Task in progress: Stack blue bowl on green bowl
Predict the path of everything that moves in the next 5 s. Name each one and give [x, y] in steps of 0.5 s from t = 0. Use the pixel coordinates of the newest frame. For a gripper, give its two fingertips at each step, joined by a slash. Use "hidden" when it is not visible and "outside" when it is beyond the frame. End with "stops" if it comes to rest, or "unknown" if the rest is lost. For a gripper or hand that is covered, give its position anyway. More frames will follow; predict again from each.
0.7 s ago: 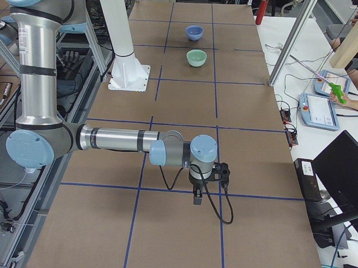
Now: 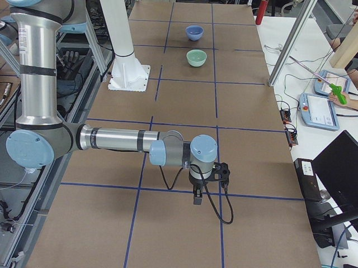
blue bowl: [194, 32] [194, 32] [194, 32] [194, 32] [194, 28] [194, 25] [194, 22] [196, 19] [198, 16] [197, 30] [196, 44]
right gripper: outside outside [198, 20]/[198, 17] [196, 27]/[196, 25] [196, 24]/[196, 22] [195, 21]/[195, 19] [196, 18]/[196, 16] [197, 15]/[197, 14] [199, 12]/[199, 11] [197, 26]/[197, 25] [196, 40]/[196, 39]

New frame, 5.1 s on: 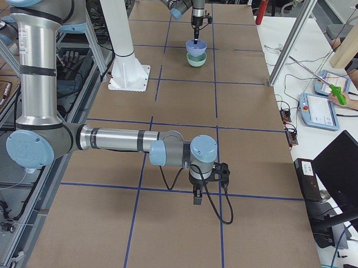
right gripper: [196, 44]/[196, 43] [196, 46]/[196, 45] [199, 42]/[199, 41] [204, 32]/[204, 30] [209, 22]/[209, 20] outside outside outside outside outside outside

